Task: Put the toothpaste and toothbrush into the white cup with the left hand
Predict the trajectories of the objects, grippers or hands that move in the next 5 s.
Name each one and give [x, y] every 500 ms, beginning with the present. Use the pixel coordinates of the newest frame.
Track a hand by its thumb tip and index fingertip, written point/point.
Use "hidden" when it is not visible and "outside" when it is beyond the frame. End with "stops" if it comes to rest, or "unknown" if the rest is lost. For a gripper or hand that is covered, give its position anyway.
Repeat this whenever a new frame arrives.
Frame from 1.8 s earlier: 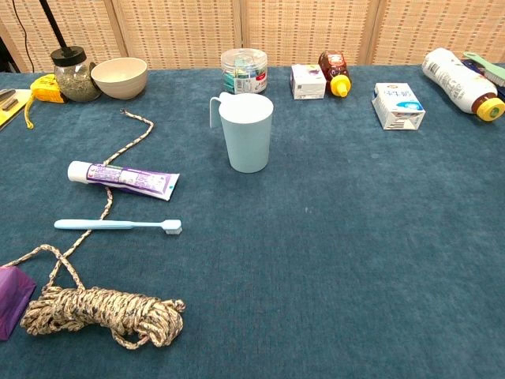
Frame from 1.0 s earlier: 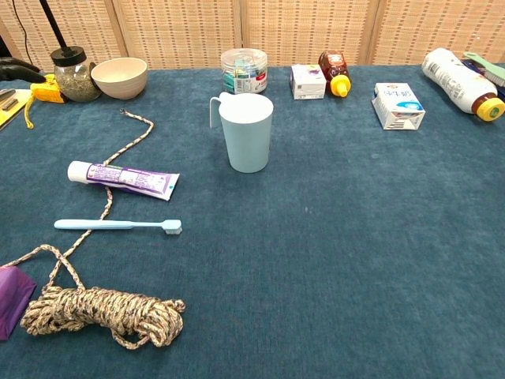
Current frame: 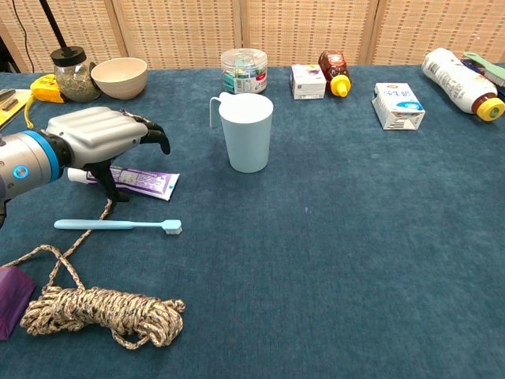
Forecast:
purple and white toothpaste tube: [123, 178] [122, 182] [110, 128] [109, 51] [192, 36] [237, 51] [240, 77] [243, 98] [244, 112] stops
silver and black robot hand: [127, 199]/[167, 152] [129, 195]/[146, 172] [106, 141]/[120, 108] [98, 61]/[110, 21] [180, 38]/[193, 2] [230, 57]/[240, 9] [232, 81]/[242, 33] [234, 102]/[247, 52] [221, 92]/[249, 18] [95, 154]/[120, 106] [106, 205]/[120, 175]

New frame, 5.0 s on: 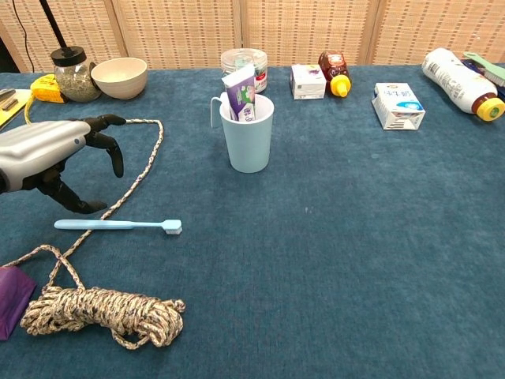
light blue toothbrush: [118, 225] [118, 225] [119, 223] [120, 221] [115, 210] [109, 191] [111, 155] [130, 82] [173, 49] [210, 34] [231, 49]
silver and black robot hand: [106, 205]/[120, 175] [112, 229]/[127, 201] [121, 229]/[132, 208] [128, 229]/[135, 215] [124, 218]/[129, 206] [118, 197]/[123, 187] [113, 162]/[116, 148] [129, 92]/[133, 79] [171, 45]/[174, 31] [208, 22]/[210, 8] [231, 38]/[232, 24]

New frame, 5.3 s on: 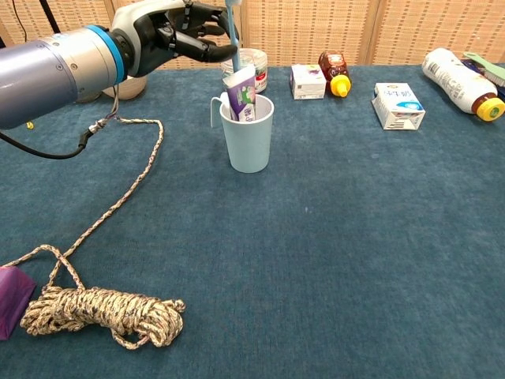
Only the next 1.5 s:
light blue toothbrush: [235, 58] [248, 96] [263, 102] [263, 102]
silver and black robot hand: [237, 49]/[238, 37] [231, 52]/[238, 15] [204, 35]/[199, 0] outside

